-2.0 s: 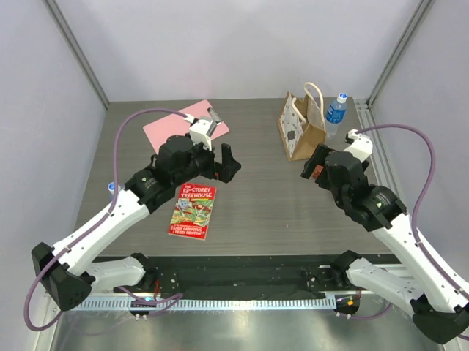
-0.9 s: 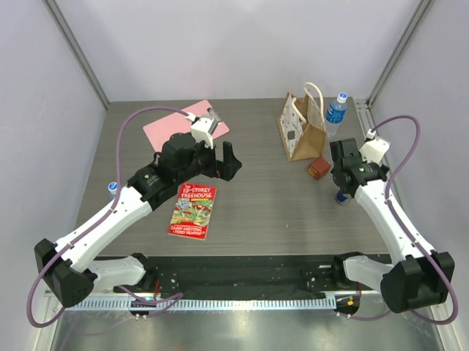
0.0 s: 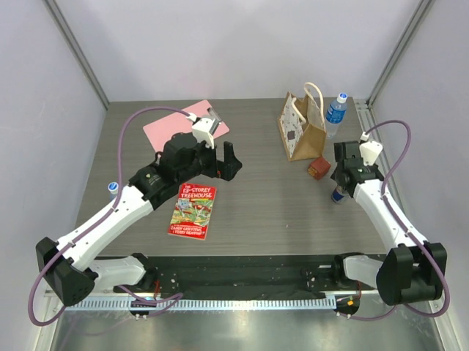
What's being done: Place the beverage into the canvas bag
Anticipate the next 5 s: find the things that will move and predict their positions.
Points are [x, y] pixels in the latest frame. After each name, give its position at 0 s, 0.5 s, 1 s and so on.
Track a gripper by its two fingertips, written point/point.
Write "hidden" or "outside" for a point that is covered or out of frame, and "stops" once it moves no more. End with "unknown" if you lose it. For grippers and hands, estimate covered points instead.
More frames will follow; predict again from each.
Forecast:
canvas bag: [302, 126] [302, 126] [302, 126] [302, 126] [302, 126] [298, 121] [295, 119] [293, 117] stops
blue and silver drink can: [341, 190] [327, 165] [318, 126] [311, 107] hidden hidden hidden hidden hidden hidden [291, 105]
robot's right gripper: [343, 178]/[358, 186] [334, 140]/[350, 146] [324, 94]/[340, 97] [310, 95]/[325, 95] [298, 102]/[313, 98] [294, 96]/[309, 94] [290, 97]/[304, 97] [289, 97]/[303, 97] [285, 95]/[302, 95] [291, 82]/[310, 83] [333, 63]/[358, 71]

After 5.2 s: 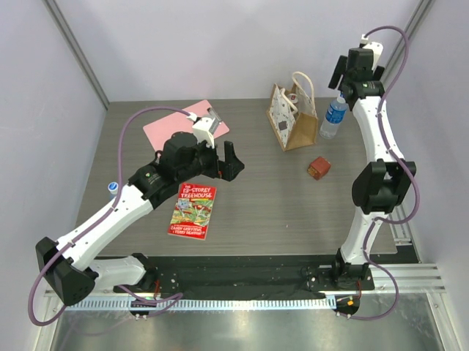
canvas bag: [292, 116] [292, 116] [292, 116] [292, 116] [292, 116] [292, 116] [292, 116] [292, 116] [291, 116] [285, 113] [281, 112]
water bottle with blue label: [335, 116] [335, 116] [335, 116] [336, 113] [328, 97] [310, 84] [301, 88] [298, 92] [291, 98] [284, 97] [281, 98]
robot's right gripper: [338, 83]/[363, 90] [330, 102]/[351, 107] [337, 106]/[344, 107] [337, 107]/[346, 109] [339, 85]/[350, 86] [308, 68]/[320, 68] [303, 82]/[314, 81] [299, 83]/[310, 81] [290, 87]/[300, 86] [285, 92]/[294, 90] [283, 88]/[292, 85]

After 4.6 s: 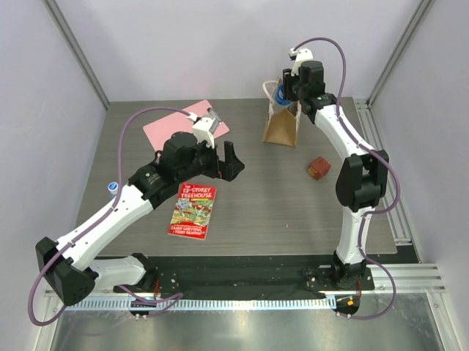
water bottle with blue label: [282, 97] [280, 99] [279, 98] [278, 97] [278, 96] [277, 97] [275, 95] [272, 94] [272, 94] hidden [272, 94]
robot's left gripper: [219, 157]/[243, 165] [220, 158]/[244, 165] [232, 137]/[258, 138] [246, 120]/[259, 121] [261, 105]/[266, 106] [272, 120]/[272, 120] [274, 124]/[275, 124] [270, 127]/[279, 131] [257, 113]/[274, 120] [198, 110]/[225, 114] [149, 159]/[179, 165]
robot's right gripper: [284, 88]/[294, 87] [282, 92]/[291, 90] [280, 92]/[289, 89] [279, 92]/[288, 90] [277, 92]/[286, 90] [276, 90]/[285, 88] [273, 88]/[282, 86] [266, 85]/[280, 81] [272, 65]/[290, 63] [233, 83]/[254, 80] [180, 147]/[200, 138]

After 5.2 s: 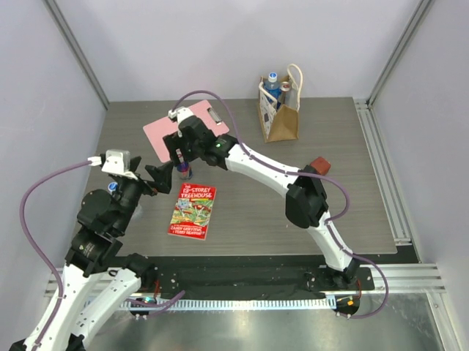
blue and silver drink can: [182, 165] [182, 165] [187, 165] [215, 157] [266, 125] [285, 99] [286, 93] [287, 101] hidden hidden hidden
robot's right gripper: [173, 157]/[192, 146] [172, 160]/[189, 149] [174, 161]/[186, 153] [205, 153]/[218, 145] [259, 116]/[274, 113] [285, 76]/[302, 74] [279, 75]/[294, 73] [282, 86]/[296, 83] [280, 101]/[294, 99] [282, 102]/[295, 101] [282, 101]/[297, 100]

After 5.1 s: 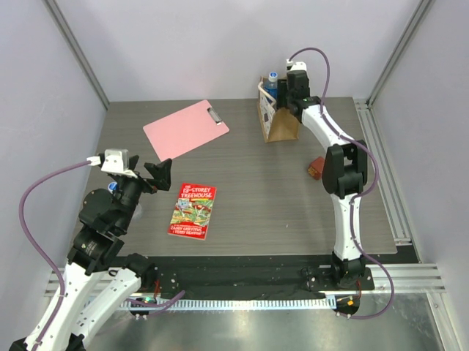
water bottle with blue label: [125, 201] [125, 201] [125, 201] [127, 200] [137, 187] [193, 154] [234, 155] [256, 167] stops
robot's left gripper: [140, 155]/[170, 158] [125, 158]/[154, 147] [90, 188]/[115, 166] [105, 200]/[127, 180] [122, 192]/[131, 184] [181, 135]/[194, 133] [245, 157]/[256, 161] [243, 150]/[269, 158] [188, 139]/[214, 136] [181, 155]/[207, 154] [187, 154]/[212, 152]
robot's right gripper: [282, 100]/[298, 100] [289, 88]/[307, 90] [259, 163]/[275, 161] [266, 174]/[282, 171] [268, 171]/[284, 167] [279, 167]/[296, 165] [296, 164]/[314, 164] [294, 163]/[314, 163] [271, 160]/[293, 157] [248, 159]/[272, 155] [248, 164]/[267, 160]

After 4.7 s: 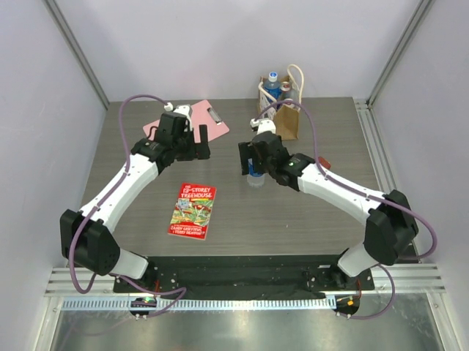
water bottle with blue label: [256, 167] [260, 169] [271, 145] [308, 98] [295, 91] [286, 89] [283, 89] [278, 95] [277, 102] [276, 110] [276, 112]
robot's right gripper: [245, 164]/[268, 159] [250, 164]/[267, 160] [261, 140]/[279, 135] [303, 85]/[324, 84] [289, 78]/[308, 77] [280, 79]/[298, 77] [277, 79]/[294, 76] [271, 88]/[287, 84] [272, 94]/[288, 91] [269, 109]/[285, 106] [273, 90]/[298, 88]

